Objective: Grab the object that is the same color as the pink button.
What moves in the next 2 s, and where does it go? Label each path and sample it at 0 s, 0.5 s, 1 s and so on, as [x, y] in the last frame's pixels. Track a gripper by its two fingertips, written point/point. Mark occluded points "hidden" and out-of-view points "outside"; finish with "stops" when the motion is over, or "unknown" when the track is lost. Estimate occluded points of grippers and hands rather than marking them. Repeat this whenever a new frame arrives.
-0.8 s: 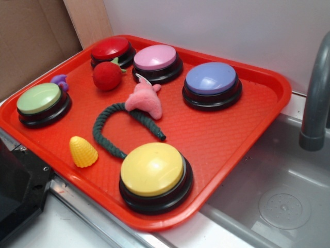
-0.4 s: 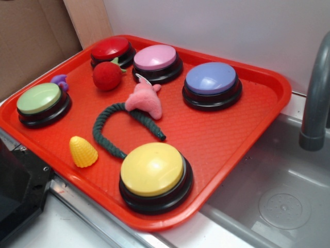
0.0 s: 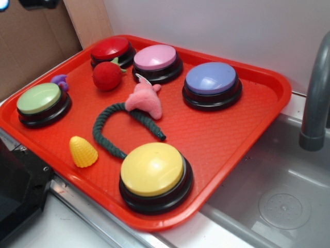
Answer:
robot's right gripper: [12, 12]/[47, 10] [75, 54]/[119, 43] [126, 88]/[167, 81] [144, 107]/[184, 102] [153, 106]/[181, 103]

